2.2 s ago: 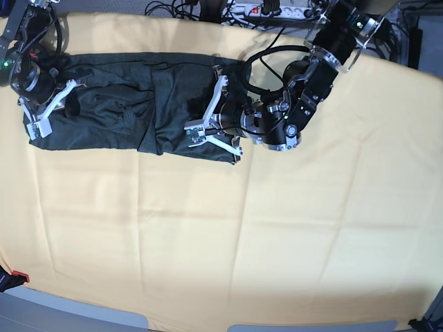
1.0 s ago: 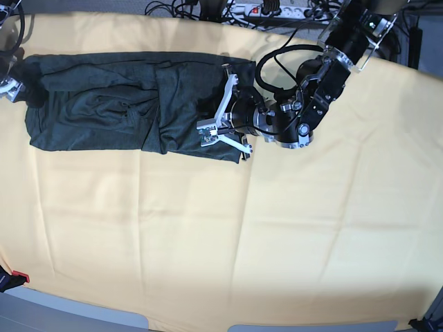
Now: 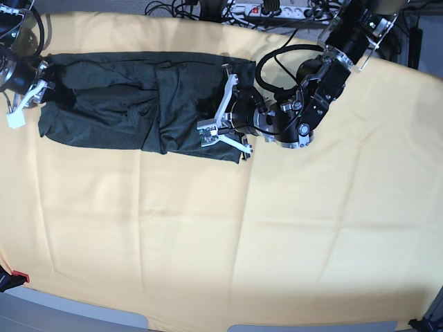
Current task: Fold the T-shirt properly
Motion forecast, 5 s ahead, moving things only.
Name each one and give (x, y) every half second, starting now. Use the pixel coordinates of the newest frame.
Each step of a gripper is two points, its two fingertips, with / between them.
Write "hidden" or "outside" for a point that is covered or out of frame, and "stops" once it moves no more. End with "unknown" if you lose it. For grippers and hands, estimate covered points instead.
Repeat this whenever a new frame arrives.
dark green T-shirt: (145, 104) (144, 106) (139, 107) (133, 108) (136, 111) (152, 110) (158, 109) stops
robot's left gripper: (205, 114)/(205, 114) (208, 130)/(208, 130) (220, 160)/(219, 159) (225, 160)/(224, 159) (224, 152)/(224, 152) (224, 152)/(224, 152) (224, 152)/(224, 152) (218, 146)/(218, 146) (170, 163)/(164, 138) (125, 159)/(111, 130) (123, 143)/(121, 139)
robot's right gripper: (75, 99)/(73, 99) (67, 108)/(65, 108) (32, 109)/(30, 109) (47, 123)/(45, 123) (93, 135)/(91, 136) (161, 126)/(159, 129) (196, 128)/(178, 152) (142, 147)/(119, 169) (97, 126)/(73, 139) (94, 120)/(69, 133) (94, 121)/(70, 133)

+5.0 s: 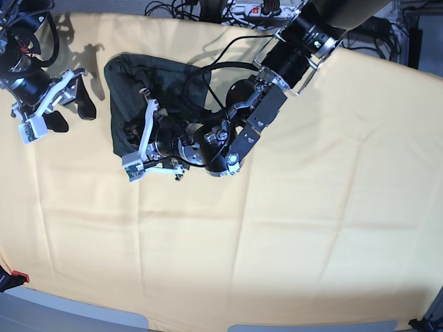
robot's left gripper: (123, 143)/(121, 139) (117, 129)/(116, 128) (134, 112)/(133, 110) (157, 98)/(157, 97) (173, 102)/(169, 86) (186, 154)/(174, 127) (211, 151)/(192, 132) (180, 147)/(165, 123) (182, 138)/(181, 137) (217, 139)/(216, 137) (226, 164)/(210, 133)

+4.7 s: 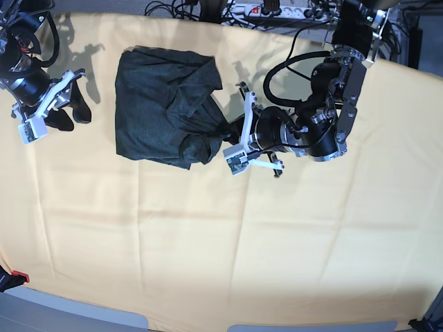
dark green T-shirt: (166, 107) (166, 107) (167, 107) (167, 107) (167, 107) (169, 107) (174, 108) (180, 108) (188, 109) (196, 112) (204, 111)
robot's left gripper: (221, 138)/(220, 137) (225, 160)/(210, 128) (215, 123)/(209, 87) (195, 127)/(182, 94) (191, 109)/(191, 108) (205, 112)/(205, 111) (235, 110)/(234, 109) (235, 92)/(234, 92) (288, 119)/(287, 118) (292, 124)/(291, 124) (308, 117)/(307, 117)

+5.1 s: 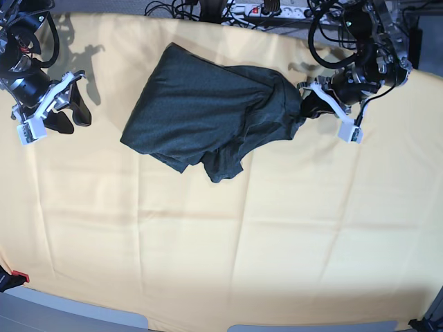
dark green T-shirt: (206, 111) (206, 111) (206, 111) (206, 111) (202, 112) (197, 113) (194, 113) (194, 113) (193, 114) (185, 123) (175, 130)
robot's left gripper: (310, 119)/(309, 119) (306, 127)/(280, 120) (263, 128)/(263, 128) (210, 78)/(210, 78) (225, 57)/(225, 57) (227, 65)/(227, 65) (252, 54)/(252, 53) (260, 81)/(260, 80) (238, 90)/(238, 89) (235, 128)/(235, 128) (205, 152)/(204, 152)
robot's right gripper: (90, 127)/(74, 135) (93, 128)/(77, 136) (91, 148)/(90, 149) (159, 144)/(158, 145) (144, 140)/(143, 141) (130, 145)/(129, 145) (122, 150)/(121, 150) (125, 134)/(125, 135) (129, 131)/(128, 131) (135, 126)/(134, 127) (132, 109)/(131, 109)

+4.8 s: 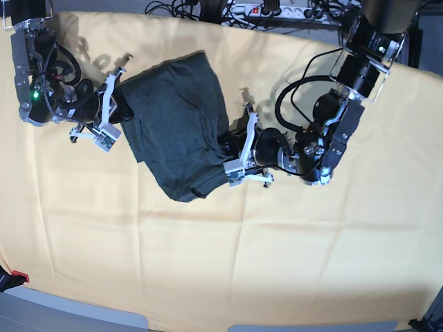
dark green T-shirt: (180, 129) (170, 132) stops
robot's left gripper: (221, 148)/(221, 147) (185, 148)/(185, 148) (226, 184)/(226, 184) (223, 188)/(223, 188) (186, 149)/(186, 148) (201, 130)/(201, 130) (218, 122)/(218, 122) (196, 149)/(196, 149) (212, 145)/(212, 145) (224, 129)/(224, 129) (223, 164)/(223, 164)
robot's right gripper: (138, 114)/(137, 114) (121, 107)/(120, 107) (115, 103)/(115, 104) (113, 115)/(113, 116) (118, 104)/(118, 105) (113, 96)/(112, 97) (113, 101)/(112, 102) (123, 106)/(123, 106) (125, 96)/(124, 96) stops

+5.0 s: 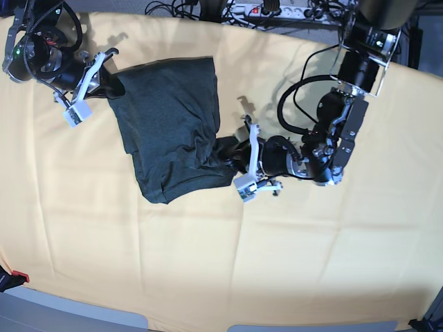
robot's left gripper: (223, 164)/(223, 164) (213, 173)/(213, 173) (204, 175)/(204, 175) (241, 175)/(241, 175) (230, 170)/(230, 170) (221, 150)/(221, 150) (224, 150)/(224, 150) (224, 145)/(224, 145) (229, 140)/(229, 140) (267, 118)/(267, 118) (311, 70)/(311, 69)
robot's right gripper: (125, 97)/(124, 97) (125, 97)/(124, 97) (125, 96)/(124, 97) (125, 96)/(124, 96) (118, 113)/(117, 114) (109, 105)/(108, 105) (128, 81)/(127, 81) (134, 61)/(133, 62) (90, 114)/(89, 115) (59, 96)/(58, 96) (50, 44)/(50, 45)

